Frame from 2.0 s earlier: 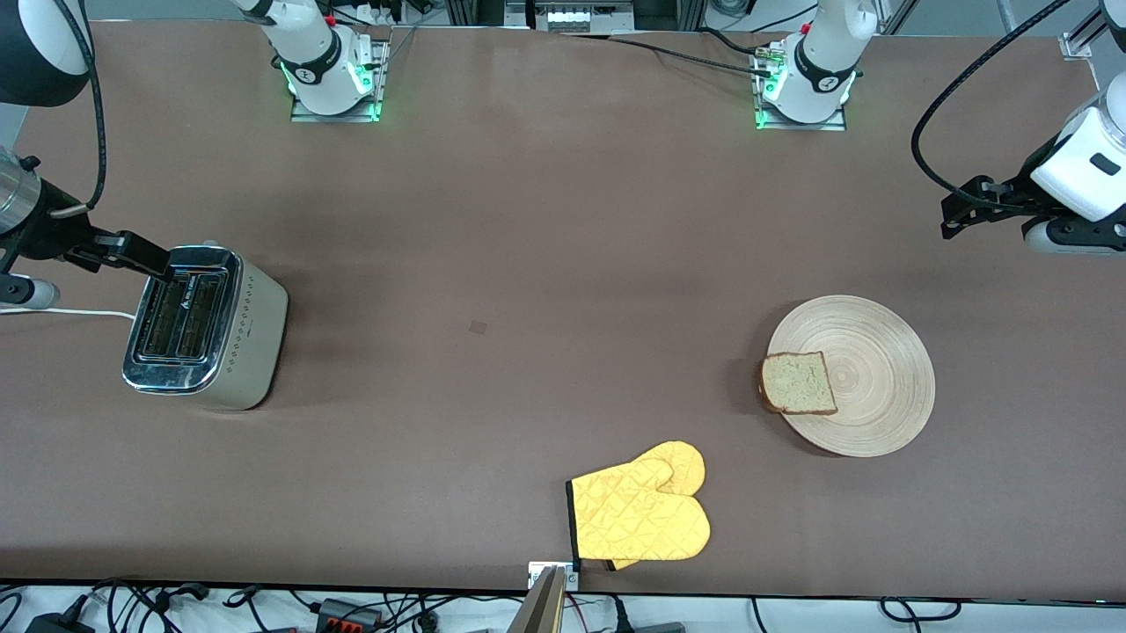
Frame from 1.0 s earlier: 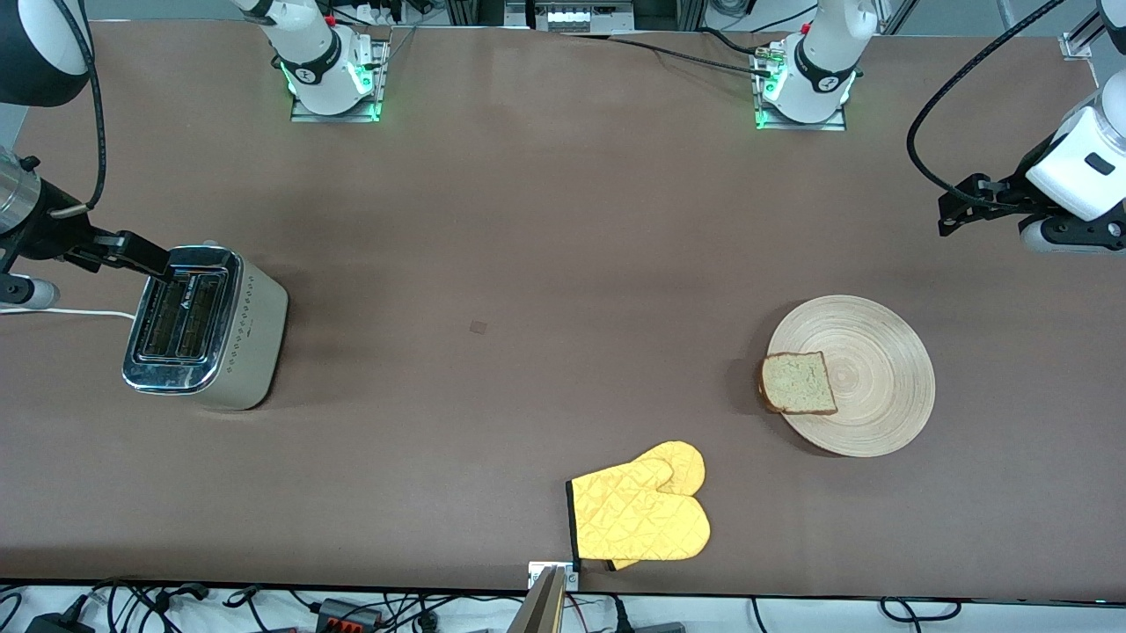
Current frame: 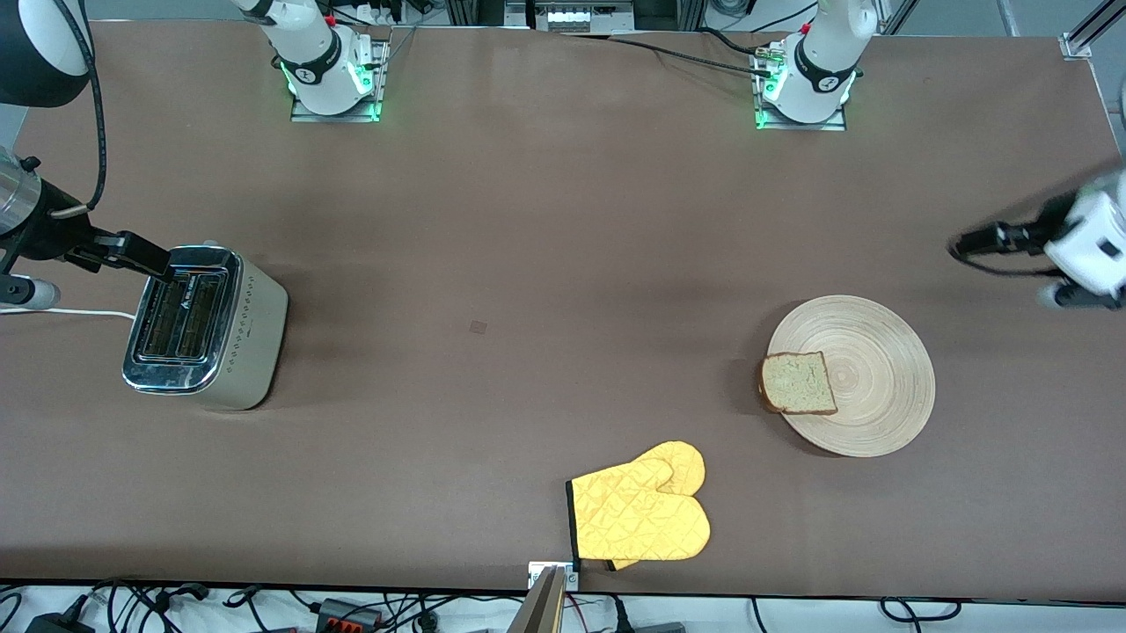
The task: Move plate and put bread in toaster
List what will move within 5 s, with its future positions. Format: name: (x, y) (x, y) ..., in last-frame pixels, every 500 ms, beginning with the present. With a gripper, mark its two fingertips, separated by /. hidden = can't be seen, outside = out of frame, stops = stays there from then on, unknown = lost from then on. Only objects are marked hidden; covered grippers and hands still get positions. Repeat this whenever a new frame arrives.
round wooden plate: (850, 375) (850, 375) (850, 375) (849, 375) (848, 376) (805, 370) (703, 346) (567, 339) (504, 339) (491, 336) (487, 336)
slice of bread: (797, 383) (797, 383) (797, 383) (797, 384) (796, 385) (748, 377) (642, 345) (506, 337) (445, 340) (433, 339) (431, 338)
robot's left gripper: (961, 251)/(1025, 249) (992, 315)/(1027, 310) (933, 365)/(947, 370) (916, 377)/(924, 382) (916, 379)/(918, 380) (889, 370)/(889, 370) (773, 362)/(774, 363) (629, 356)/(630, 357) (568, 349)/(570, 351) (554, 344)/(556, 345) (553, 344)/(555, 345)
robot's right gripper: (103, 267)/(168, 276) (104, 267)/(169, 277) (108, 268)/(172, 277) (108, 268)/(172, 277) (108, 268)/(172, 277) (108, 268)/(172, 277) (108, 268)/(172, 277) (108, 268)/(172, 277) (112, 268)/(175, 277) (113, 268)/(176, 277) (149, 266)/(207, 274)

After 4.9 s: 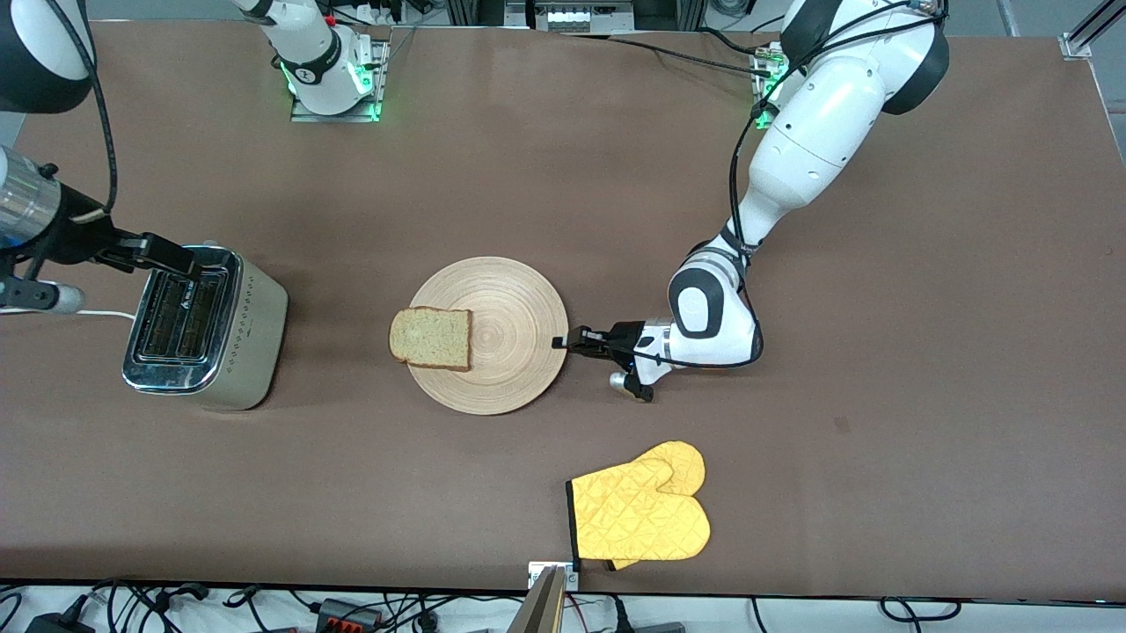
robot's left gripper: (552, 344)/(555, 345) (548, 339)/(557, 344) (572, 345)/(593, 358) (705, 337)/(725, 364) (824, 322)/(851, 354) (892, 312)/(942, 338) (926, 281)/(992, 304) (929, 235)/(1003, 239) (933, 241)/(1003, 240) (938, 233)/(1007, 232) (940, 232)/(1010, 232)
robot's right gripper: (138, 267)/(197, 275) (215, 270)/(264, 280) (286, 280)/(334, 293) (321, 301)/(360, 314) (340, 317)/(374, 331) (358, 333)/(392, 345) (374, 346)/(410, 352) (383, 351)/(408, 355) (390, 352)/(409, 356) (394, 352)/(411, 356) (399, 355)/(407, 356)

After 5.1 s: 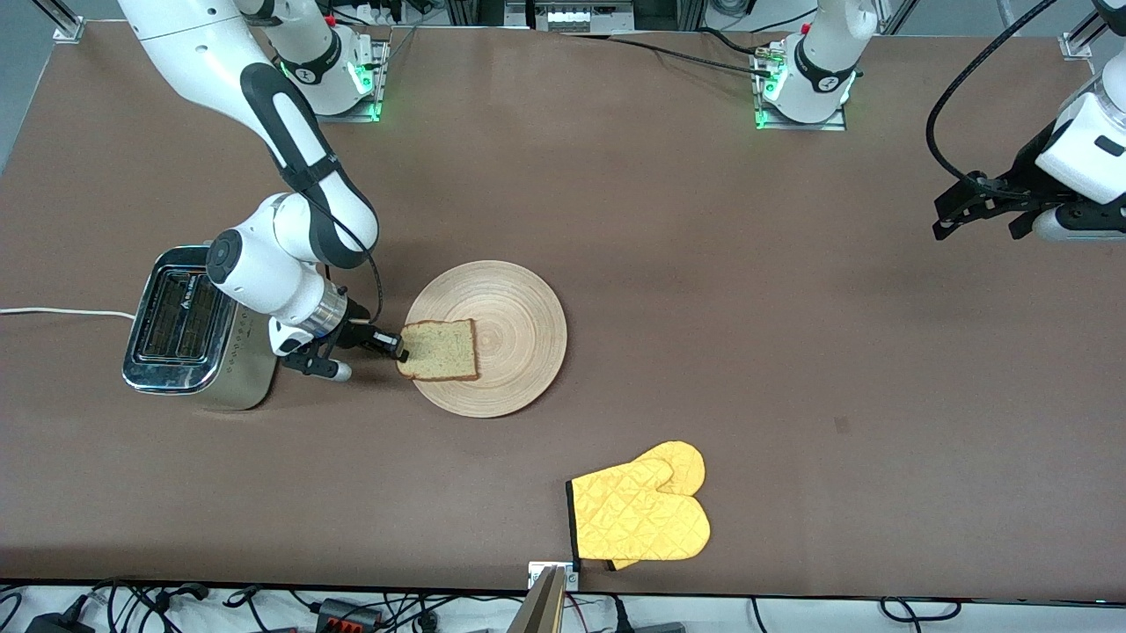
slice of bread: (438, 350) (435, 362) (377, 349) (293, 332) (209, 316) (152, 306) (159, 311) (171, 318) hidden hidden hidden
robot's right gripper: (401, 356)/(405, 357) (399, 367)/(403, 367) (339, 357)/(342, 357) (205, 310)/(210, 310) (125, 308)/(131, 308) (112, 323)/(118, 322) (123, 328)/(129, 327) (127, 349)/(133, 348) (150, 356)/(156, 355) (160, 356)/(166, 355) (167, 358)/(173, 358)

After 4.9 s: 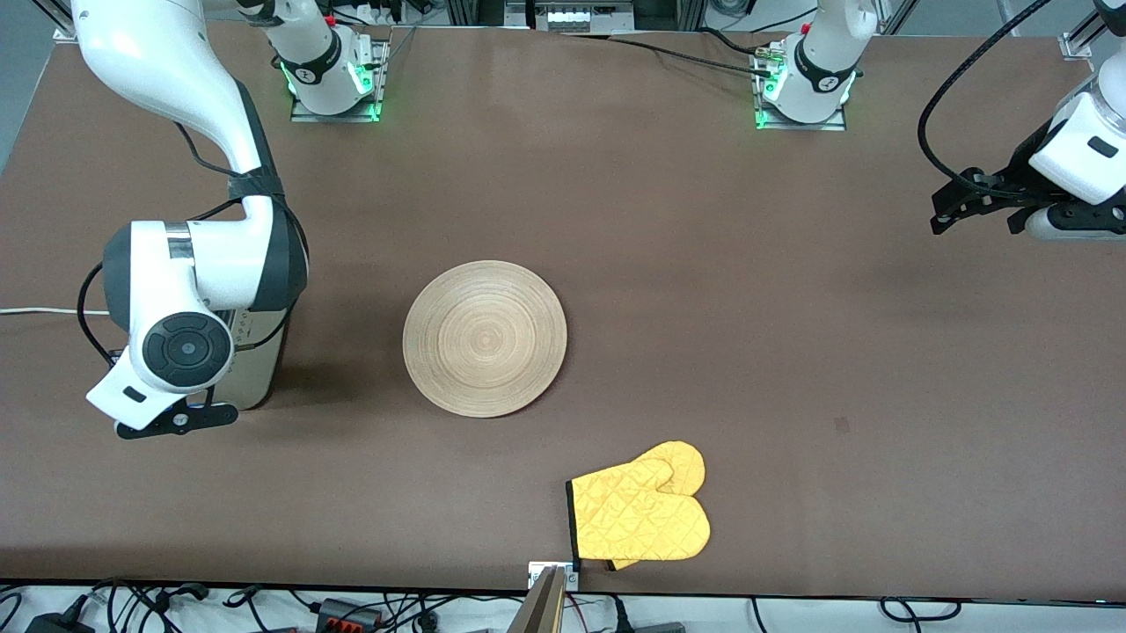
robot's right gripper: (166, 357)/(172, 357) (167, 360)/(173, 360) (166, 354)/(172, 354) (151, 348)/(205, 349) (127, 321)/(203, 325) (116, 314)/(189, 317) (101, 314)/(170, 316) (106, 316)/(178, 314) (82, 295)/(151, 296) (84, 251)/(151, 251) (106, 259)/(173, 257)

